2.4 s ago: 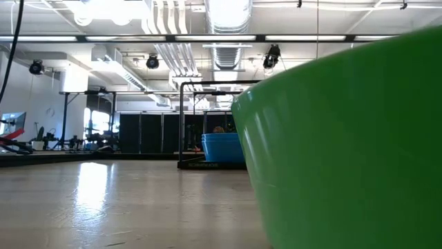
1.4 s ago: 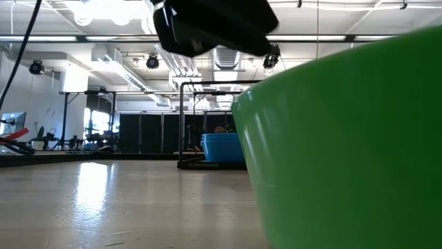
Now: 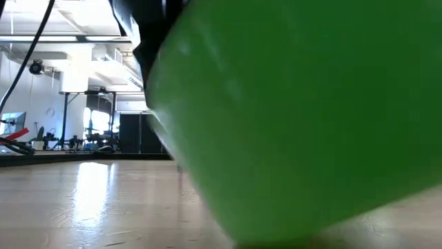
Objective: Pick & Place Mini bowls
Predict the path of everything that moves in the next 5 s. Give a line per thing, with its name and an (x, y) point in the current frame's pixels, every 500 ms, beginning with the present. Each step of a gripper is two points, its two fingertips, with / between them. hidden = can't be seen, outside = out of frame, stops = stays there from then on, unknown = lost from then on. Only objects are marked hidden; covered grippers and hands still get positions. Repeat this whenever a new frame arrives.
light green plastic bowl: (311, 97) (286, 60) (262, 22) (249, 19) (254, 65) (260, 111) (261, 125) (263, 136) (265, 144) stops
robot's left gripper: (255, 157)/(258, 155) (268, 78)/(268, 78) outside (227, 20)/(227, 20) (223, 74)/(223, 74) (236, 109)/(236, 109) (238, 126)/(238, 126) (238, 126)/(239, 126) (237, 127)/(241, 126) (237, 115)/(241, 114) (240, 60)/(242, 58)

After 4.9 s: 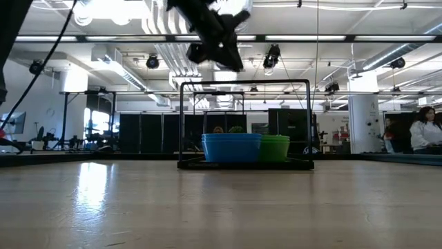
robot's left gripper: (238, 73)/(241, 71) (240, 12)/(242, 9) outside outside stops

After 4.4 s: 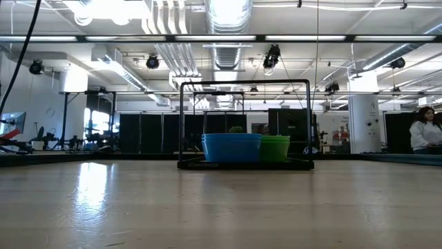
green bowl with patterned white interior: hidden hidden hidden hidden (311, 19) (271, 67) (243, 101) (242, 123) (242, 131) (241, 133) (241, 136)
robot's right gripper: outside outside outside outside (325, 29)/(325, 29) (277, 75)/(278, 75) (250, 104)/(250, 104) (251, 118)/(251, 118) (252, 125)/(252, 125) (249, 127)/(249, 127) (248, 127)/(250, 127)

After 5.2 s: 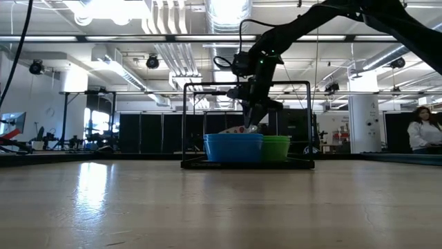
robot's left gripper: outside outside outside outside outside outside outside outside outside outside (112, 35)/(112, 35)
robot's right gripper: (247, 127)/(251, 127) (248, 116)/(253, 117) (254, 71)/(254, 71) outside outside outside outside outside outside outside outside

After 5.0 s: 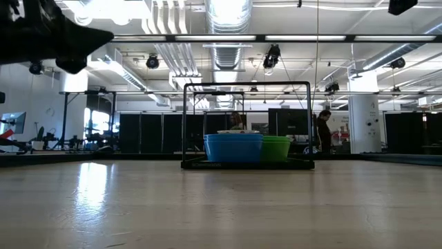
robot's left gripper: (112, 35)/(112, 35) (116, 61)/(116, 61) (117, 73)/(117, 73) stops
robot's right gripper: outside outside (366, 22)/(366, 22) (363, 56)/(363, 56) stops

